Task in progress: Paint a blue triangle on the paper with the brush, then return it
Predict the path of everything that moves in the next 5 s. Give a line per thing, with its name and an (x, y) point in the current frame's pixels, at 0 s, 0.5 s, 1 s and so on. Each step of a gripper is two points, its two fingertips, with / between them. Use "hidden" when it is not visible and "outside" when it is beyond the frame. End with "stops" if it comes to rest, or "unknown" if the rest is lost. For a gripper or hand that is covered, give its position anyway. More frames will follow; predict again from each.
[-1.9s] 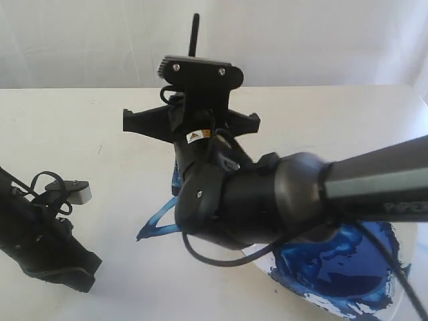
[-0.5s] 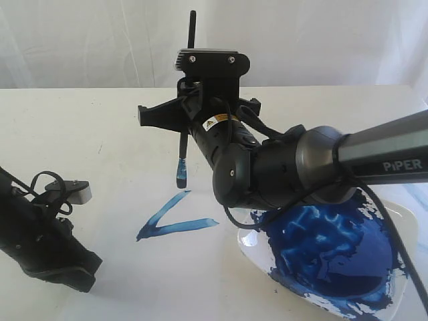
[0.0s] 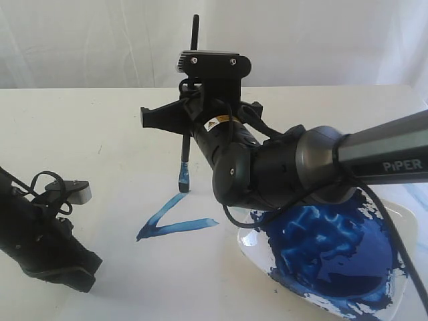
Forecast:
black paintbrush: (190, 104) (191, 103) (194, 106) (197, 111) (205, 113) (209, 115) (214, 122) (217, 130) (214, 130) stops
robot's right gripper: (183, 90)/(191, 90) (184, 90)/(192, 89) (185, 93)/(193, 92) (192, 101)/(200, 101) (202, 105)/(210, 105) (204, 110)/(212, 109) (210, 116)/(218, 116) (212, 125)/(220, 124) (206, 125)/(215, 124) (201, 110)/(210, 110) (206, 124)/(215, 124)

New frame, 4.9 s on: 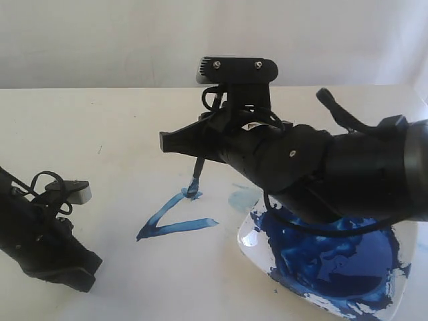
black paintbrush: (208, 132) (227, 134) (229, 122) (217, 134) (226, 136) (232, 138) (231, 139) (227, 142) (233, 144) (236, 115) (255, 70)
robot's left gripper: (89, 287)/(91, 287) (89, 286)/(91, 286) (89, 287)/(91, 287) (89, 287)/(91, 287) (89, 287)/(91, 287) (89, 286)/(91, 287) (90, 286)/(93, 286) (91, 286)/(93, 286) (91, 287)/(93, 287) (91, 287)/(93, 287) (95, 270)/(97, 270)
robot's right gripper: (202, 122)/(211, 121) (221, 127)/(230, 125) (224, 117)/(233, 116) (211, 126)/(220, 125) (220, 133)/(229, 131) (228, 129)/(237, 127) (225, 132)/(234, 130) (219, 137)/(227, 135) (231, 133)/(240, 131) (225, 114)/(234, 112) (248, 69)/(258, 68)

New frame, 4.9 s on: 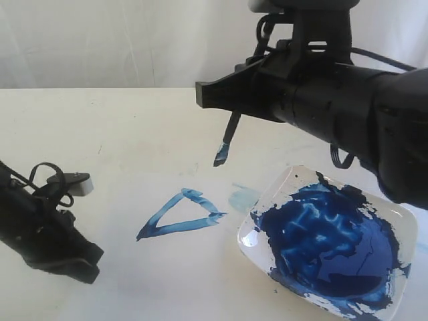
black paintbrush: (247, 76) (307, 33) (370, 4) (425, 12) hidden (352, 75) (306, 68) (350, 117) (366, 167) (365, 182) (366, 190)
robot's left gripper: (93, 279)/(95, 280) (108, 209)/(110, 209) (110, 205)/(112, 205) (108, 209)/(110, 209) (109, 212)/(111, 212) (110, 217)/(112, 217) (115, 215)/(117, 215) (116, 215)/(118, 215) (117, 214)/(119, 214) (118, 213)/(120, 213) (121, 210)/(123, 210)
robot's right gripper: (241, 73)/(252, 72) (303, 28)/(315, 27) outside outside outside (313, 69)/(324, 64) (305, 48)/(313, 49) (384, 111)/(389, 115) (374, 147)/(378, 152) (372, 167)/(376, 173) (378, 171)/(382, 177)

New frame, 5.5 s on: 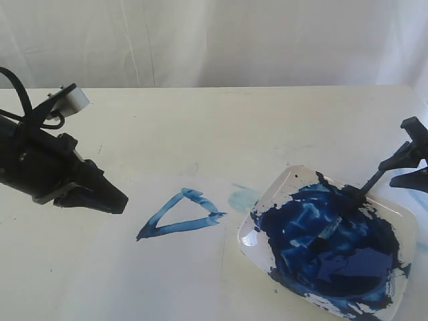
robot's left gripper: (123, 208)/(125, 208) (124, 208)/(126, 207) (124, 207)/(126, 207) (124, 207)/(126, 207) (124, 204)/(126, 203) (124, 203)/(126, 203) (124, 203)/(126, 203) (124, 203)/(126, 203) (124, 203)/(126, 203) (124, 198)/(125, 198) (120, 180)/(122, 180)
robot's right gripper: (380, 168)/(390, 183) (388, 145)/(404, 165) (394, 95)/(395, 95) (381, 17)/(381, 17) outside outside outside outside outside outside outside

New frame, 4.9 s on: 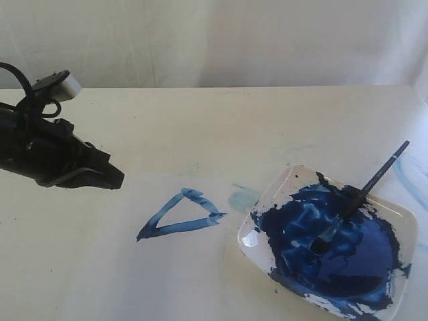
robot's left gripper: (121, 183)/(123, 182) (118, 173)/(121, 173) (117, 171)/(120, 170) (117, 170)/(119, 170) (117, 170)/(119, 169) (117, 170)/(119, 169) (109, 144)/(111, 144) outside outside outside outside

